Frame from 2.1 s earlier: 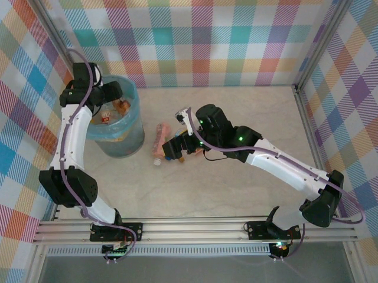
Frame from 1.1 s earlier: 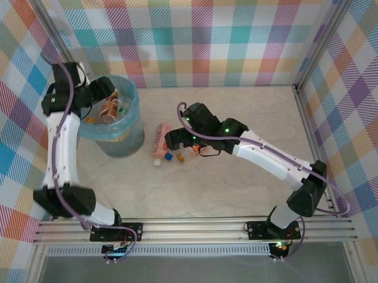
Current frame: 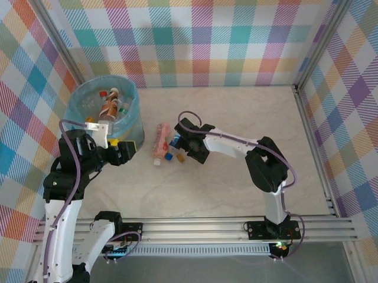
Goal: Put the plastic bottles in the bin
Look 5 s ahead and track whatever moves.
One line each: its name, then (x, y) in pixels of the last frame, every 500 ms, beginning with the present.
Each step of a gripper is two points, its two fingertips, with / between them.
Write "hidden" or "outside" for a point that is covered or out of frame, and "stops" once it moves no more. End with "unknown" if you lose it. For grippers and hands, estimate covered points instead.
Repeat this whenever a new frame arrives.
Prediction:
orange-label bottle: (196, 149) (200, 149) (205, 135) (196, 131) (188, 128) (134, 86) (110, 90) (114, 94) (119, 97) (123, 101) (123, 101)
robot's left gripper: (119, 141)/(134, 142) (118, 141)/(134, 141) (131, 124)/(144, 122) (180, 114)/(191, 114) (188, 117)/(196, 117) (124, 72)/(135, 68) (99, 79)/(108, 72) (95, 83)/(111, 75) (113, 105)/(130, 102) (128, 137)/(144, 144) (125, 140)/(142, 148)
robot's right gripper: (182, 147)/(198, 157) (192, 154)/(203, 161) (198, 146)/(208, 149) (187, 147)/(194, 144) (183, 148)/(191, 143) (182, 143)/(194, 137) (181, 141)/(191, 135) (178, 142)/(189, 136) (170, 134)/(184, 133) (168, 146)/(184, 148) (169, 149)/(184, 153)

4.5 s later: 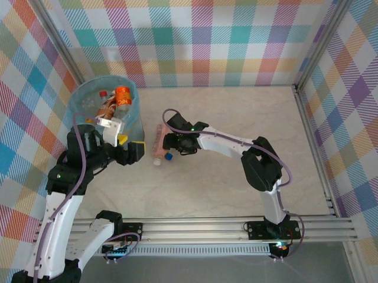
clear bottle with blue cap: (176, 143) (177, 143) (183, 145) (195, 138) (200, 131) (197, 130) (194, 129) (193, 129) (183, 165) (179, 197) (186, 209)
robot's left gripper: (128, 137)/(144, 143) (125, 140)/(142, 148) (124, 138)/(142, 144) (137, 121)/(152, 121) (173, 112)/(186, 112) (181, 109)/(192, 109) (188, 113)/(200, 112) (192, 115)/(201, 114) (171, 101)/(179, 98) (141, 105)/(152, 100) (133, 126)/(146, 121)
robot's right gripper: (168, 146)/(184, 148) (169, 149)/(184, 153) (179, 151)/(189, 154) (191, 149)/(201, 149) (191, 144)/(200, 141) (188, 145)/(196, 140) (186, 144)/(194, 139) (185, 145)/(193, 139) (181, 138)/(193, 131) (181, 147)/(198, 143) (167, 207)/(189, 198)

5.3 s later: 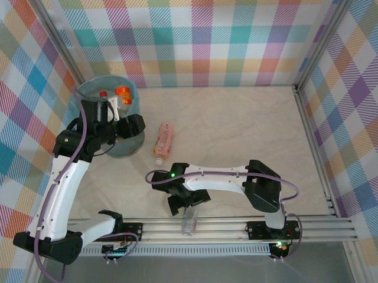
clear bottle with blue cap: (190, 216) (196, 215) (187, 199) (179, 148) (169, 146) (169, 146) (165, 135) (132, 105) (111, 92) (109, 98) (107, 101)
robot's left gripper: (127, 126)/(142, 122) (127, 128)/(142, 124) (132, 119)/(147, 115) (158, 115)/(165, 114) (172, 120)/(175, 122) (171, 120)/(176, 123) (171, 117)/(172, 117) (119, 73)/(123, 73) (91, 78)/(97, 75) (84, 89)/(100, 79) (99, 116)/(113, 107)
robot's right gripper: (181, 211)/(203, 201) (188, 213)/(202, 208) (180, 197)/(190, 191) (174, 146)/(183, 138) (166, 147)/(174, 138) (166, 147)/(174, 138) (165, 145)/(176, 134) (163, 128)/(184, 115) (166, 131)/(186, 116) (165, 132)/(184, 118) (158, 136)/(180, 130)

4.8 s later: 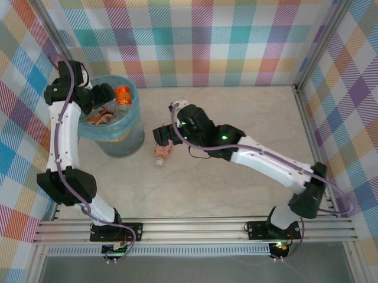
pink bottle: (164, 143) (164, 143) (168, 139) (176, 133) (180, 127) (178, 123) (177, 124) (175, 125) (174, 126) (164, 116) (95, 107)
robot's left gripper: (95, 105)/(110, 96) (98, 119)/(113, 111) (89, 112)/(105, 104) (96, 101)/(110, 92) (154, 101)/(167, 101) (165, 102)/(178, 106) (169, 103)/(183, 106) (171, 104)/(185, 104) (175, 102)/(184, 101) (159, 90)/(168, 88) (72, 94)/(80, 83)
robot's right gripper: (158, 130)/(180, 121) (155, 135)/(176, 132) (159, 145)/(174, 146) (170, 142)/(182, 141) (171, 130)/(180, 126) (169, 129)/(177, 124) (166, 135)/(172, 129) (166, 135)/(172, 128) (167, 133)/(174, 126) (167, 129)/(181, 118) (174, 125)/(190, 115)

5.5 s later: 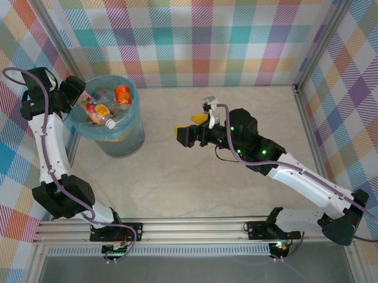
brown-label bottle: (102, 117) (102, 117) (102, 117) (102, 117) (102, 117) (105, 116) (105, 118) (105, 118) (105, 118) (108, 112) (112, 104)
orange-label bottle: (123, 101) (123, 101) (123, 100) (124, 100) (125, 100) (129, 100) (129, 101) (129, 101) (129, 101) (132, 96) (136, 90)
clear bottle with blue cap: (106, 100) (106, 100) (106, 88) (108, 85) (110, 83) (117, 81) (117, 81) (117, 81) (117, 81) (120, 77) (125, 71)
pink bottle: (94, 108) (92, 108) (108, 103) (104, 103) (102, 103) (106, 103) (106, 104) (105, 104) (105, 104) (109, 98) (113, 91)
bin with blue liner: (109, 116) (109, 116) (109, 116) (109, 116) (109, 116) (112, 115) (112, 116) (112, 116) (112, 116) (115, 110) (118, 104)
robot's left gripper: (72, 99)/(81, 85) (68, 98)/(79, 81) (91, 107)/(102, 96) (93, 109)/(104, 99) (84, 79)/(95, 69) (93, 84)/(104, 76) (68, 97)/(86, 86) (107, 155)/(125, 151) (108, 157)/(126, 153) (117, 145)/(136, 143) (119, 140)/(139, 138)
robot's right gripper: (175, 128)/(191, 119) (173, 130)/(189, 121) (169, 133)/(184, 124) (168, 134)/(183, 126) (167, 131)/(182, 123) (166, 132)/(181, 125) (193, 111)/(216, 106) (253, 131)/(276, 131) (247, 139)/(267, 138) (248, 138)/(268, 137) (250, 136)/(269, 136)

